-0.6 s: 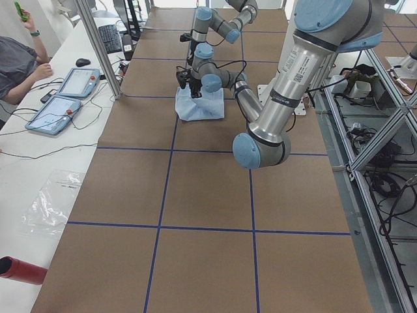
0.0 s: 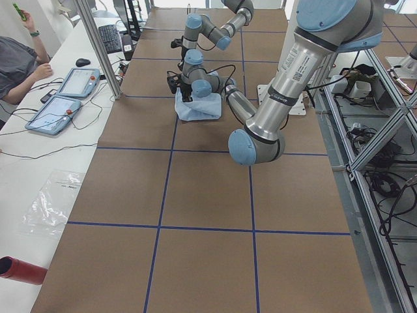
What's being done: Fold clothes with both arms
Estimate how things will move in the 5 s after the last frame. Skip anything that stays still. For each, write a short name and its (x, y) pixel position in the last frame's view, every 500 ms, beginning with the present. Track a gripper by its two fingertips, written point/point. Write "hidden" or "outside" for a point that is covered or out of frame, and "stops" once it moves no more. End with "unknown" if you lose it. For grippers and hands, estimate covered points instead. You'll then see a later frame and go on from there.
robot's left gripper: (184, 102)/(184, 102) (181, 107)/(181, 107) (181, 107)/(180, 104) (179, 112)/(173, 99) (169, 122)/(167, 108) (152, 141)/(156, 127) (147, 176)/(159, 160) (151, 197)/(164, 179) (162, 229)/(171, 208) (168, 235)/(175, 213) (169, 238)/(177, 216)
robot's right gripper: (184, 77)/(184, 77) (181, 82)/(181, 82) (179, 82)/(181, 82) (171, 76)/(179, 72) (170, 56)/(175, 50) (179, 30)/(179, 24) (192, 14)/(191, 9) (202, 14)/(202, 9) (207, 12)/(208, 8) (207, 10)/(209, 5) (208, 7)/(210, 3)

